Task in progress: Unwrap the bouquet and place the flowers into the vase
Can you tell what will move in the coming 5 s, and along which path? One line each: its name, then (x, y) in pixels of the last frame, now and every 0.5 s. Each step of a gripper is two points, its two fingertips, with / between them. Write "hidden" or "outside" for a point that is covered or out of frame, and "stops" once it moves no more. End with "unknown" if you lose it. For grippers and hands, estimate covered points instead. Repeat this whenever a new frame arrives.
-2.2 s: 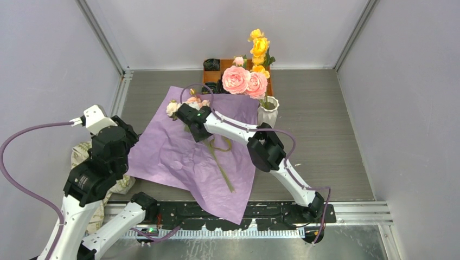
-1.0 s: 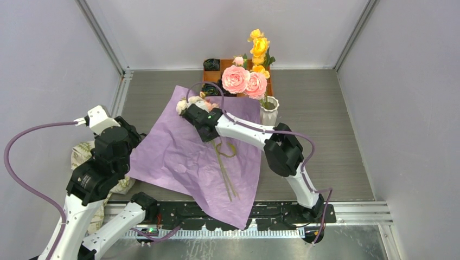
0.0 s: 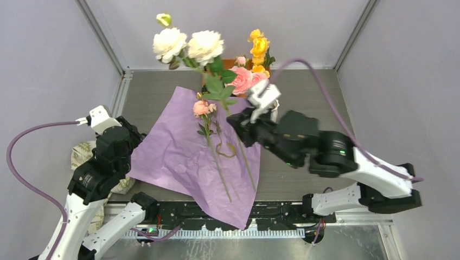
white rose spray: (206, 69) (300, 40) (300, 31) (278, 25) (271, 24) (274, 29) (278, 47) (290, 59) (297, 60) (293, 56) (296, 59)
robot's left gripper: (126, 131)/(135, 126) (133, 129)/(140, 125) (140, 127)/(146, 123) (141, 127)/(148, 123) (143, 126)/(150, 122) (147, 124)/(153, 120) (148, 125)/(155, 122) (150, 126)/(157, 123) (155, 126)/(162, 123) (147, 126)/(154, 122) (133, 128)/(140, 124)
robot's right gripper: (229, 116)/(230, 115) (304, 74)/(306, 74) (313, 38)/(315, 38) (281, 38)/(283, 38) (270, 36)/(272, 36) (273, 40)/(275, 40) (275, 72)/(278, 72) (272, 86)/(294, 87) (309, 86)/(330, 85) (222, 116)/(237, 104) (188, 180)/(202, 162)

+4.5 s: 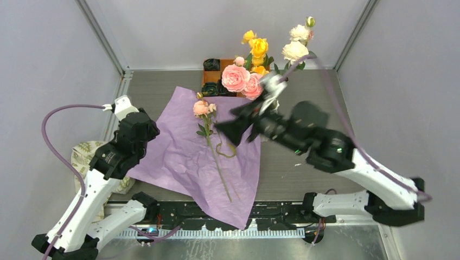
peach rose spray: (211, 132) (211, 132) (211, 132) (211, 132) (211, 133) (205, 130) (214, 110) (280, 74) (299, 54) (298, 37) (296, 32)
robot's left gripper: (146, 126)/(153, 122) (132, 128)/(140, 124) (126, 131)/(134, 126) (127, 132)/(136, 127) (129, 132)/(137, 127) (128, 132)/(137, 128) (125, 132)/(134, 127) (129, 132)/(138, 127) (138, 130)/(146, 126) (143, 130)/(150, 126) (143, 130)/(150, 126)
robot's right gripper: (215, 124)/(230, 110) (189, 179)/(203, 162) (201, 139)/(216, 133) (202, 133)/(210, 129) (207, 133)/(209, 132) (207, 130)/(207, 130) (199, 127)/(200, 126) (270, 102)/(270, 101) (285, 85)/(287, 85) (298, 50)/(300, 50) (284, 39)/(285, 39)

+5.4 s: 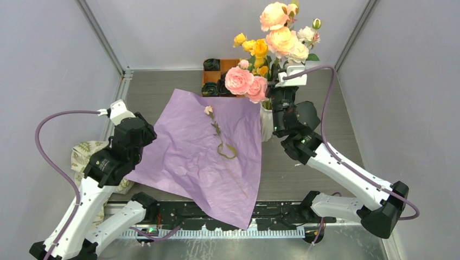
peach rose spray: (279, 43) (286, 67) (295, 85) (298, 93) stops
single cream rose: (220, 139) (220, 139) (220, 139) (220, 139) (220, 139) (221, 139) (217, 134) (217, 119) (236, 111) (270, 106) (301, 86)
olive green ribbon: (227, 151) (227, 151) (227, 151) (227, 151) (227, 151) (227, 151) (223, 147) (222, 145) (235, 153) (246, 159) hidden
robot's left gripper: (144, 129)/(151, 126) (155, 129)/(162, 126) (175, 131)/(182, 128) (193, 137)/(197, 135) (211, 127)/(215, 125) (215, 125)/(219, 124) (214, 126)/(214, 126) (213, 90)/(213, 89) (232, 107)/(233, 107) (285, 110)/(286, 110) (304, 83)/(305, 83)
robot's right gripper: (276, 64)/(277, 64) (270, 86)/(295, 87) (289, 97)/(315, 99) (310, 106)/(330, 106) (308, 111)/(328, 110) (312, 113)/(332, 112) (313, 114)/(333, 113) (315, 115)/(334, 114) (322, 118)/(340, 117) (329, 121)/(346, 120) (341, 124)/(358, 123)

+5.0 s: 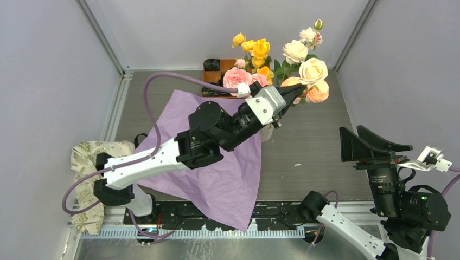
single cream rose: (302, 88) (294, 57) (296, 46) (306, 65) (307, 76) (309, 70) (316, 66) (299, 76) (282, 63) (280, 65) (273, 69)
robot's left gripper: (304, 85)/(305, 85) (300, 54)/(300, 55) (302, 39)/(302, 39) (308, 59)/(309, 60) (307, 71)/(308, 72) (307, 52)/(308, 53) (315, 51)/(316, 52) (297, 73)/(297, 73) (280, 63)/(281, 64) (280, 70)/(281, 71) (271, 75)/(273, 76)
robot's right gripper: (341, 124)/(358, 123) (339, 123)/(357, 122) (335, 121)/(353, 119) (323, 119)/(342, 116) (320, 118)/(339, 115) (315, 115)/(335, 112) (309, 109)/(331, 106) (309, 109)/(330, 106) (311, 112)/(330, 109) (316, 115)/(335, 111) (313, 116)/(333, 112)

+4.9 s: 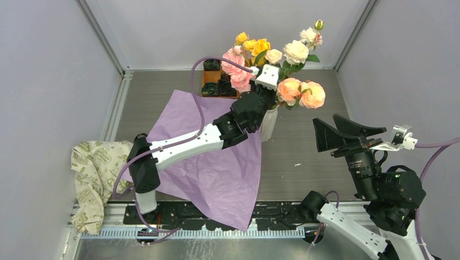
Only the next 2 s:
robot's left gripper: (272, 75)/(274, 76) (265, 83)/(274, 86) (259, 89)/(269, 92) (206, 93)/(214, 95) (134, 112)/(139, 111)
robot's right gripper: (313, 116)/(333, 112) (313, 116)/(332, 112) (313, 114)/(331, 112) (333, 107)/(352, 116) (350, 115)/(365, 129)

